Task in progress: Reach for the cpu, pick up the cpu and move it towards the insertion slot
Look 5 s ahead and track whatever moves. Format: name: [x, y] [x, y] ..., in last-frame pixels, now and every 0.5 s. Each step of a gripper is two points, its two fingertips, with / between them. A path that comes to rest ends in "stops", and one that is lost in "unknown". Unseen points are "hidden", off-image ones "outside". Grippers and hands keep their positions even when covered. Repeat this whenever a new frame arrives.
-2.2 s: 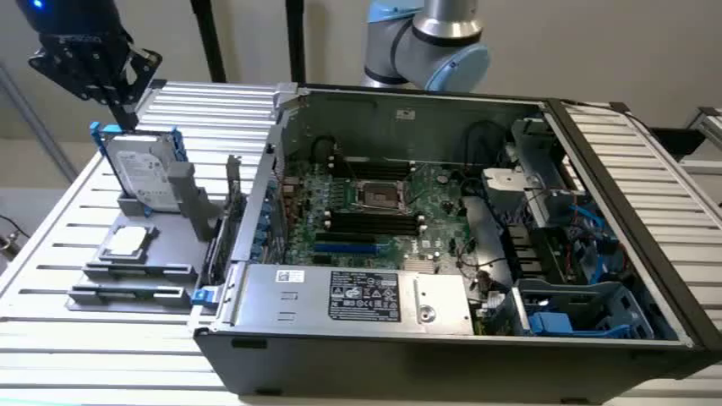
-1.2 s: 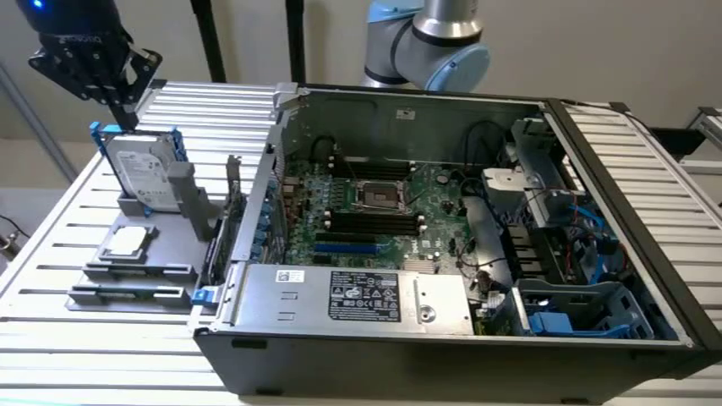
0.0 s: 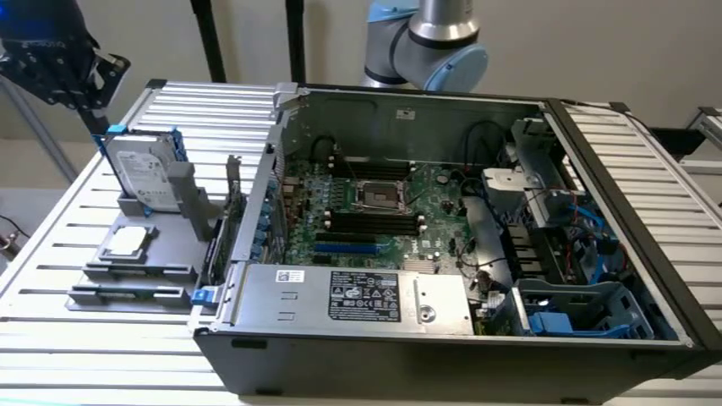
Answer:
gripper: [104, 132]/[103, 132] [88, 135]/[87, 135] [82, 137]/[81, 137] [78, 142]/[78, 142] [76, 148]/[75, 148] [83, 149]/[68, 149] [91, 149]/[58, 147] [99, 151]/[53, 150] [105, 157]/[60, 156] [109, 163]/[66, 161] [113, 169]/[69, 167]

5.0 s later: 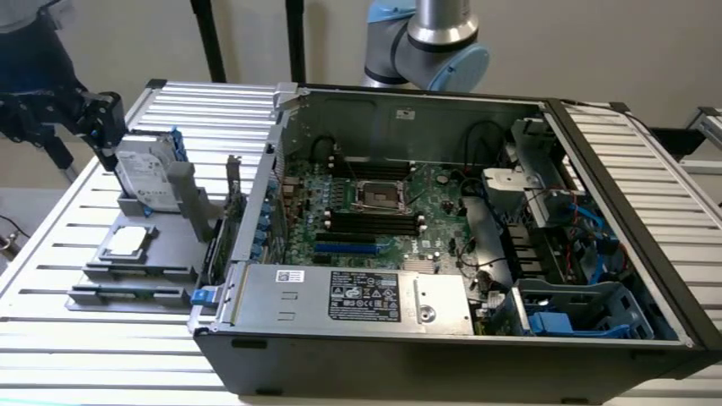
gripper: [113, 169]/[69, 167] [116, 174]/[73, 173] [119, 180]/[77, 178] [122, 186]/[81, 185] [124, 191]/[84, 190] [127, 196]/[87, 195] [129, 201]/[90, 200] [132, 206]/[92, 206] [134, 211]/[95, 211] [136, 216]/[98, 215] [138, 220]/[101, 219]

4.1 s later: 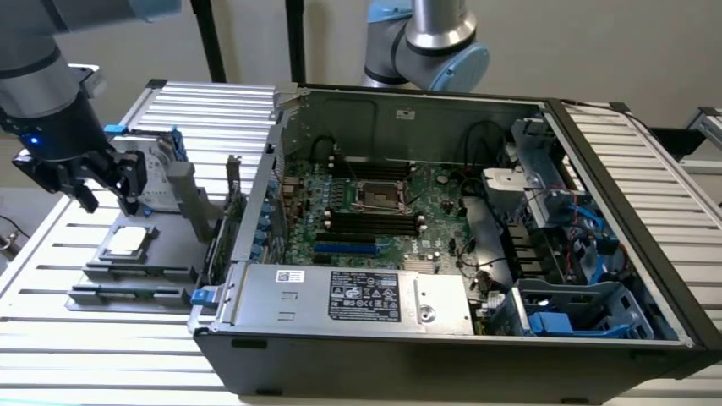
gripper: [134, 212]/[96, 211] [137, 217]/[99, 216] [139, 221]/[102, 220] [141, 226]/[104, 225] [143, 230]/[106, 230] [146, 234]/[107, 234] [148, 237]/[107, 235] stops

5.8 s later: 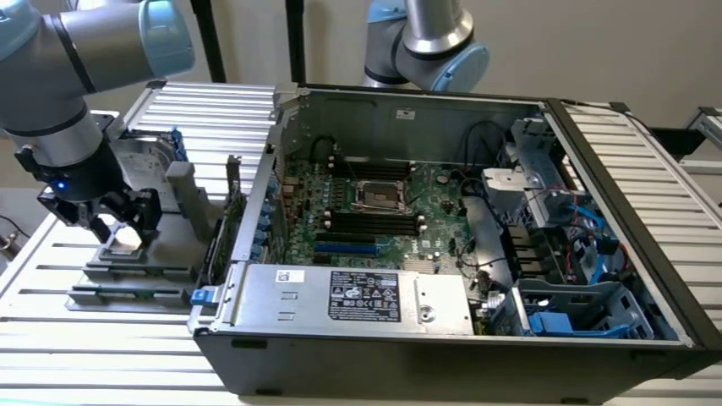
silver square CPU: [126, 240] [126, 240] [126, 240] [126, 240] [126, 240] [126, 240] [126, 240] [126, 240] [123, 236] [118, 229] [111, 220]
gripper: [149, 242]/[108, 241] [149, 243]/[108, 242] [148, 243]/[108, 242] [148, 243]/[109, 242] [146, 244]/[112, 243] [146, 244]/[112, 243] [145, 244]/[113, 243] [145, 244]/[114, 243] [143, 241]/[112, 241] [138, 233]/[105, 232] [133, 223]/[99, 222]

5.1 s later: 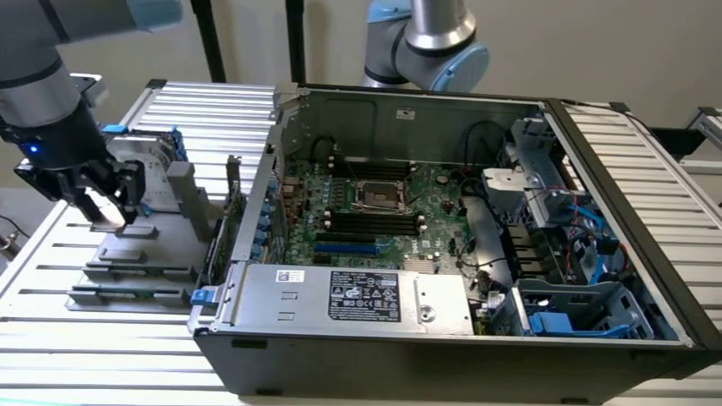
silver square CPU: [109, 218] [104, 208] [98, 196] [99, 183] [105, 169] [117, 156] [129, 142] [149, 133] [168, 129] [188, 129] [210, 127]
gripper: [132, 221]/[98, 220] [127, 211]/[91, 209] [123, 199]/[86, 198] [123, 187]/[85, 186] [132, 174]/[93, 172] [144, 160]/[104, 158] [159, 146]/[118, 144] [178, 139]/[136, 136] [198, 135]/[156, 133] [219, 133]/[177, 131] [240, 132]/[198, 130]

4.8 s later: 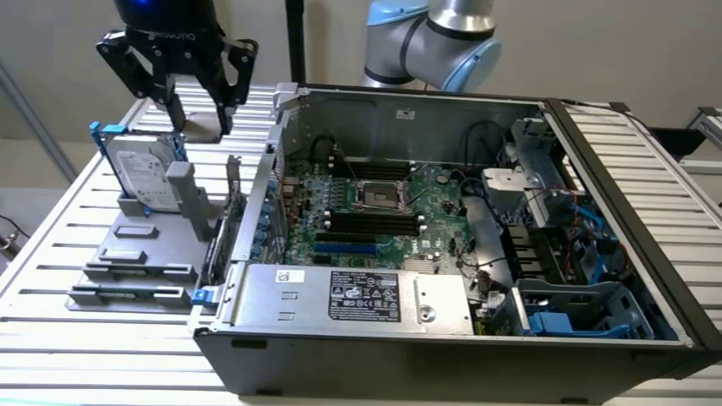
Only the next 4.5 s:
silver square CPU: [202, 127] [223, 126] [244, 126] [266, 126] [287, 126] [307, 127] [327, 127] [346, 127] [363, 123] [377, 121]
gripper: [231, 132]/[190, 130] [252, 131]/[211, 129] [273, 131]/[232, 129] [293, 131]/[253, 129] [313, 131]/[273, 129] [333, 132]/[294, 130] [353, 133]/[314, 131] [372, 133]/[334, 131] [390, 130]/[352, 128] [401, 124]/[365, 123]

